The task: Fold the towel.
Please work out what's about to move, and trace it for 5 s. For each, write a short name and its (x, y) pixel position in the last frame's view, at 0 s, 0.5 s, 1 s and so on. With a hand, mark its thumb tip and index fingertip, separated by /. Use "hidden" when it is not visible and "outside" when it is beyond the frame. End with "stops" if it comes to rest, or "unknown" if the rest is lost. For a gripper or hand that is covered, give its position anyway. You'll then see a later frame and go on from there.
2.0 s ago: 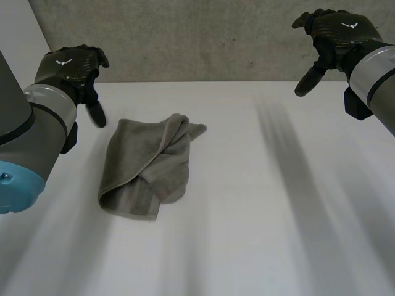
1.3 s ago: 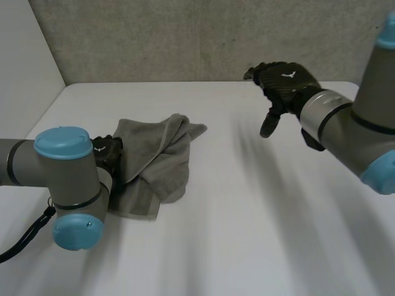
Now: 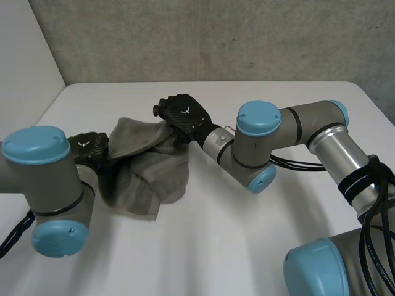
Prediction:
gray towel: (147, 164) (167, 159) (186, 154) (197, 169) (190, 133) (190, 114) (198, 174) (197, 174) (194, 167) (190, 149) (199, 146)
left hand: (106, 165)/(106, 147) (111, 138)/(112, 119) (116, 110)/(119, 91) (124, 132)/(128, 115) (104, 96)/(109, 78) (94, 89)/(100, 72) (111, 177)/(117, 159) (106, 181)/(112, 162) (94, 171)/(99, 152) (68, 145)/(73, 123) (61, 122)/(65, 102)
right hand: (181, 140)/(156, 113) (212, 125)/(193, 105) (244, 110)/(230, 96) (264, 140)/(252, 129) (268, 112)/(256, 101) (280, 123)/(251, 98) (279, 205)/(231, 172) (249, 181)/(218, 165) (250, 158)/(237, 150) (286, 107)/(272, 96) (319, 82)/(305, 67)

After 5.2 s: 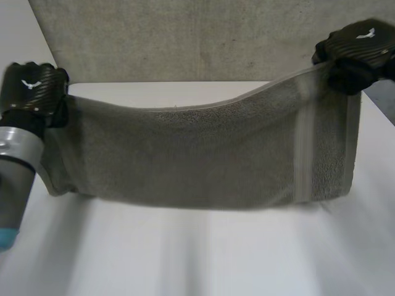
gray towel: (206, 149) (188, 41) (183, 90) (199, 141) (202, 161) (199, 163) (198, 164) (198, 164) (214, 166) (233, 170) (213, 174)
left hand: (64, 114)/(66, 96) outside (83, 91)/(87, 76) (87, 143)/(92, 129) (86, 142)/(90, 121) (99, 144)/(103, 112) (99, 146)/(99, 102) (88, 153)/(84, 104) (90, 162)/(85, 114) stops
right hand: (331, 79)/(318, 63) outside (300, 101)/(288, 86) (317, 145)/(303, 132) (336, 147)/(321, 129) (317, 145)/(303, 121) (310, 151)/(293, 117) (316, 174)/(297, 138) (338, 185)/(327, 165) (312, 158)/(301, 140) (228, 148)/(206, 120)

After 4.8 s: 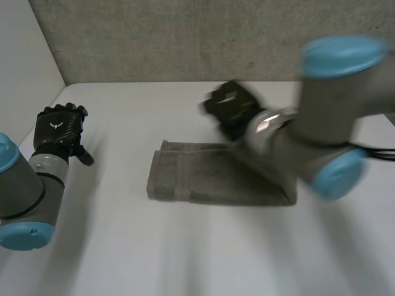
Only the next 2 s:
gray towel: (225, 172) (194, 177) (184, 179) (173, 181) (164, 183)
left hand: (91, 163)/(86, 114) (93, 164)/(88, 115) (96, 150)/(89, 97) (98, 135)/(90, 80) (101, 123)/(91, 65)
right hand: (225, 133)/(207, 111) (233, 171)/(205, 134) (214, 176)/(186, 134) (195, 180)/(167, 134) (180, 184)/(151, 133)

